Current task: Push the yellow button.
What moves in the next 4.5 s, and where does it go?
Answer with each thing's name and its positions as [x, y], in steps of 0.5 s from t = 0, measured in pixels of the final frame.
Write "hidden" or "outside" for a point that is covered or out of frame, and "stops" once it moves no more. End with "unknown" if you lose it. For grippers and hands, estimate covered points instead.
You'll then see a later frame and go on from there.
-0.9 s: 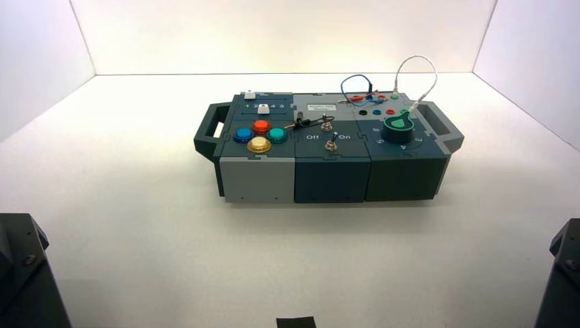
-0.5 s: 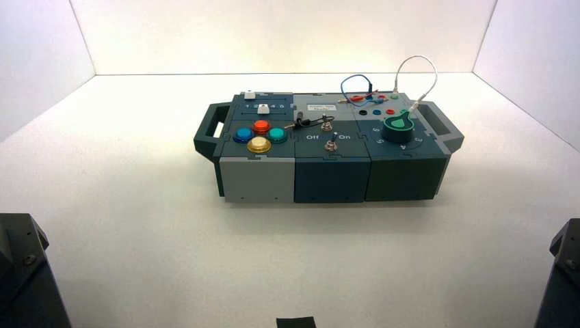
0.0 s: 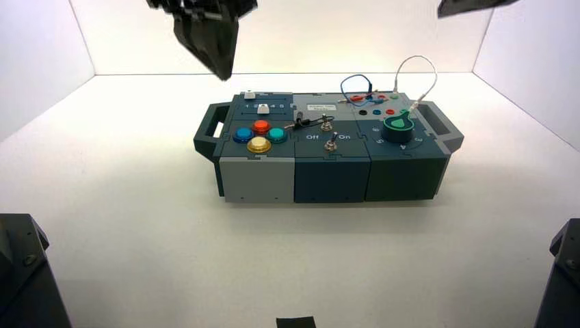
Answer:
robot's left gripper: [219, 48] [232, 82] [268, 107] [263, 127] [267, 139] [263, 121] outside outside outside outside
robot's right gripper: outside [462, 16] [461, 20] [461, 20] [460, 20] [460, 20] [461, 16] outside outside outside

